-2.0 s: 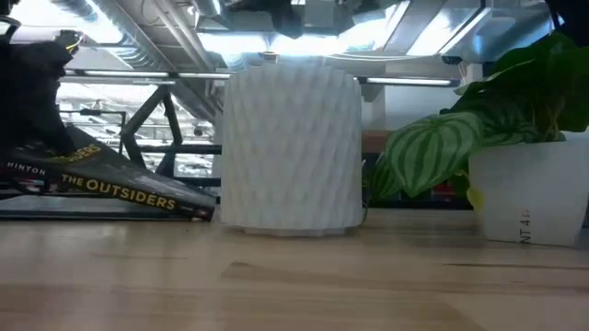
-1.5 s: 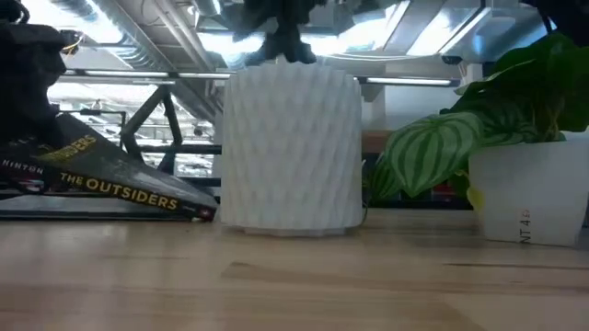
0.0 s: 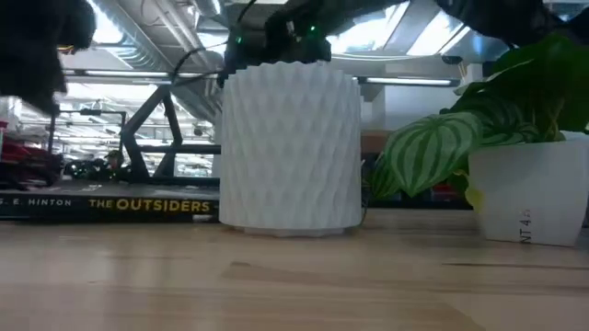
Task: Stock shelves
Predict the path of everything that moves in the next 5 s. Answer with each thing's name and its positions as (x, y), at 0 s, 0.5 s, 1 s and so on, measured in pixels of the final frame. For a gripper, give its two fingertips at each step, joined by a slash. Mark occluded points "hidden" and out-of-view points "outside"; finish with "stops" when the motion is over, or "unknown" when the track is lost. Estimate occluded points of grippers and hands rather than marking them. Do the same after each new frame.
black paperback book The Outsiders: (105, 202) (107, 202) (95, 201) (72, 200) (73, 200) (90, 200) stops
left gripper: (57, 116)/(44, 110) (26, 179)/(17, 176) (8, 208)/(0, 207) (8, 195)/(0, 195) (19, 204)/(4, 204) (94, 215)/(81, 215) (100, 138)/(86, 136) (90, 79)/(75, 75) outside outside outside
right gripper: (250, 170)/(260, 170) (238, 176)/(246, 176) (212, 180)/(220, 181) (182, 170)/(188, 172) (221, 167)/(229, 169) (260, 163)/(267, 163) (270, 125)/(278, 125) (272, 97)/(282, 97) outside outside outside

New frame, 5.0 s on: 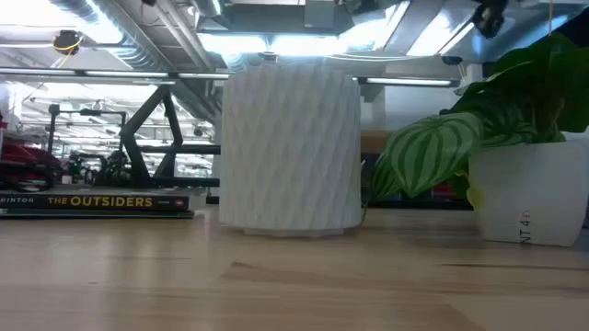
left gripper: outside outside (161, 16)/(155, 13) (154, 62)/(149, 59) (156, 74)/(153, 71) stops
right gripper: outside (478, 14)/(483, 11) (491, 20)/(495, 17) (489, 16)/(493, 13) (485, 13)/(490, 10) (472, 27)/(476, 24) (458, 40)/(463, 38) (452, 46)/(456, 44) (488, 81)/(493, 78) (501, 95)/(505, 92) (502, 96)/(506, 93)

